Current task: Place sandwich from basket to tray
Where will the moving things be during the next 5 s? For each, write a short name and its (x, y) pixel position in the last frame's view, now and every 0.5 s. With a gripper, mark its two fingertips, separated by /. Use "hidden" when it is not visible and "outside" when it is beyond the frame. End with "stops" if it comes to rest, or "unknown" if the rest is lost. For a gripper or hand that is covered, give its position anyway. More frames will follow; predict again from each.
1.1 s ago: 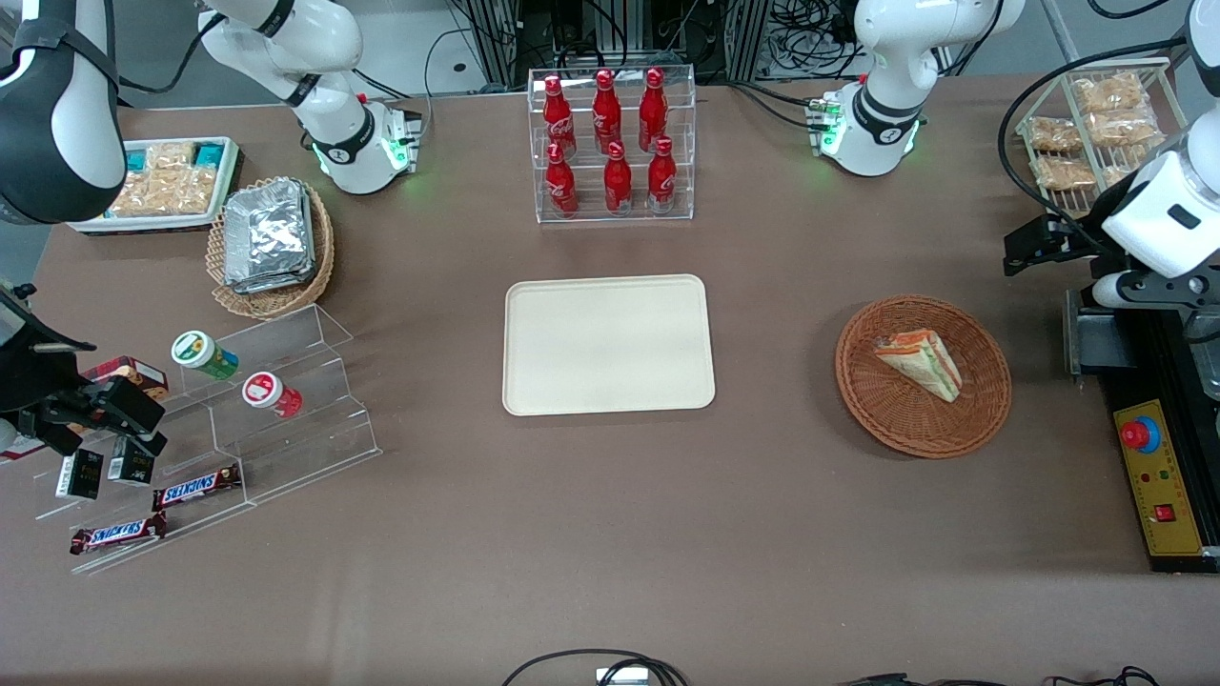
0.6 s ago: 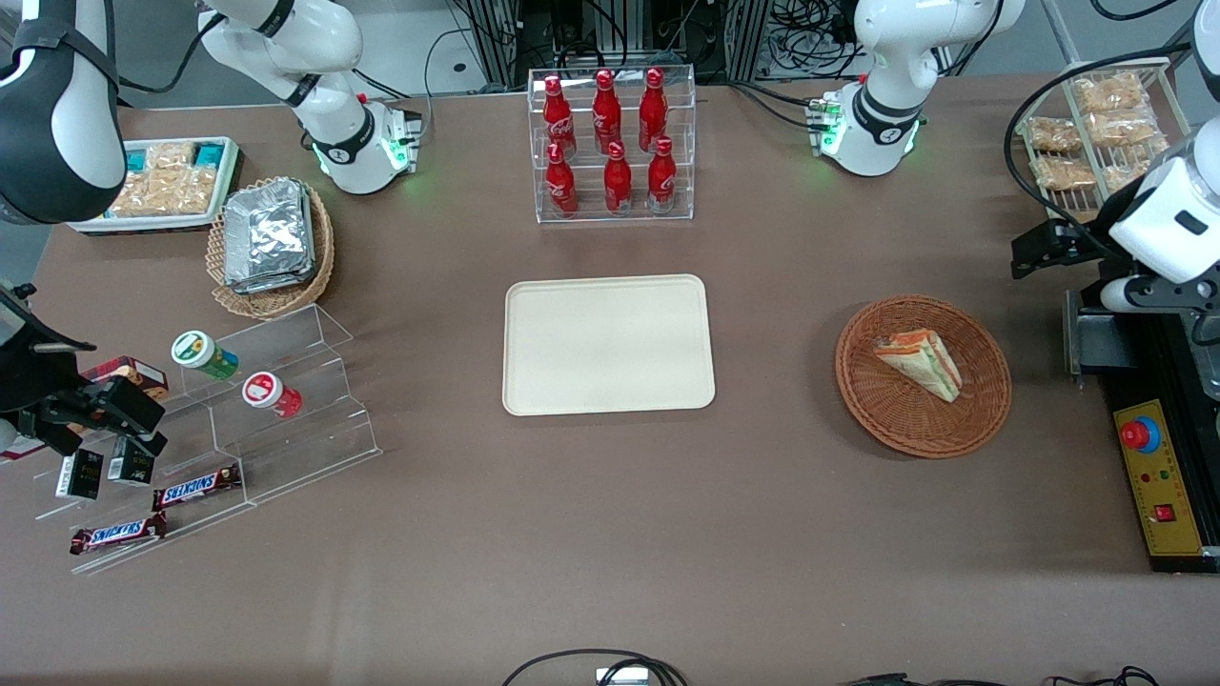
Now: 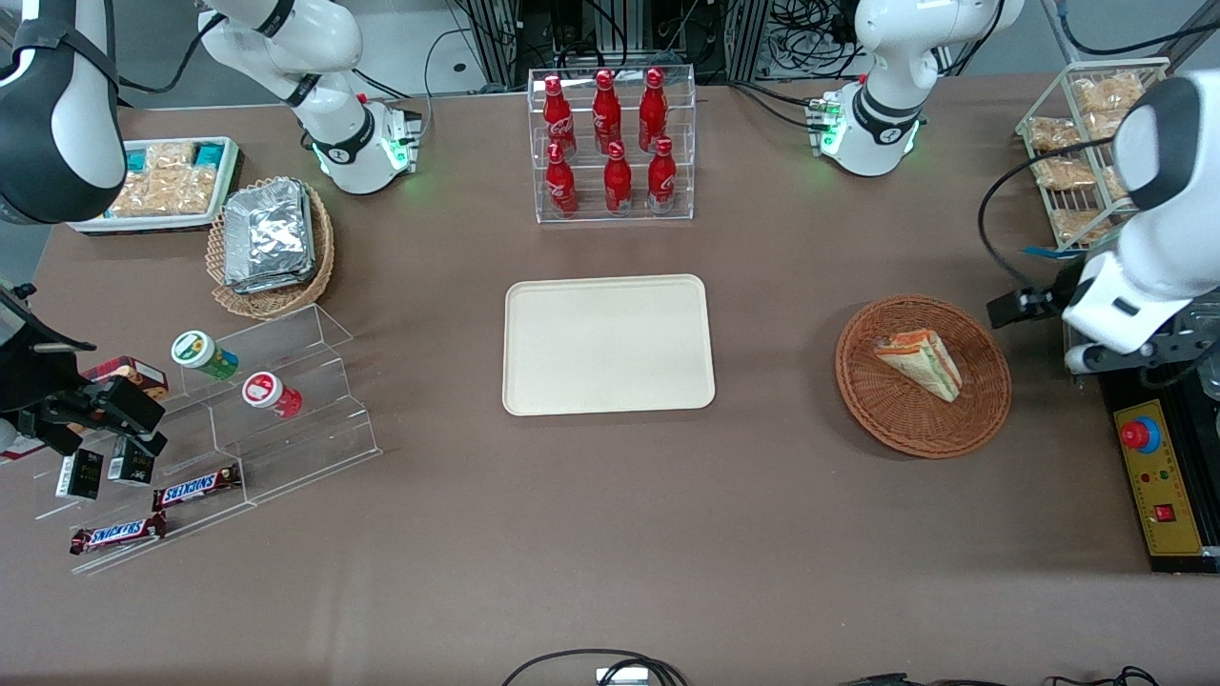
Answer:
wrapped triangular sandwich: (921, 362) (921, 362) (921, 362) (921, 362) (921, 362) (922, 363) (934, 363) (932, 366) (884, 372) (796, 355) (728, 331)
gripper: (996, 322)/(1065, 311) (952, 352)/(1002, 324) (931, 364)/(969, 330) (910, 367)/(943, 333) (903, 367)/(935, 334) (903, 364)/(922, 343) (915, 360)/(927, 348) (935, 358)/(944, 351) (867, 354)/(878, 349) (780, 324)/(793, 323) (720, 302)/(732, 302)

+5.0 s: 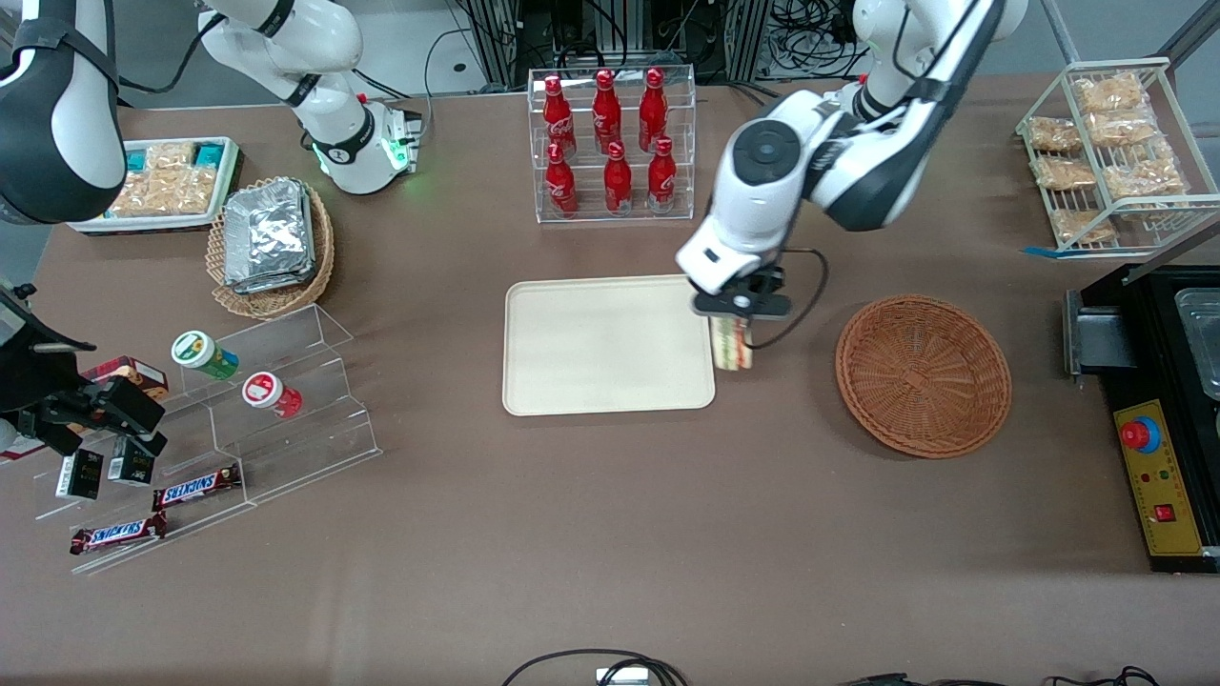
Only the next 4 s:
wrapped triangular sandwich: (730, 332) (680, 316) (671, 326) stops
gripper: (723, 302)/(735, 303) (673, 287)/(683, 289) (668, 305)/(678, 307) (663, 310)/(678, 312) (647, 328)/(696, 327) (662, 356)/(716, 347) (778, 402)/(833, 375) (858, 398)/(916, 367) (1003, 324)/(1076, 306)

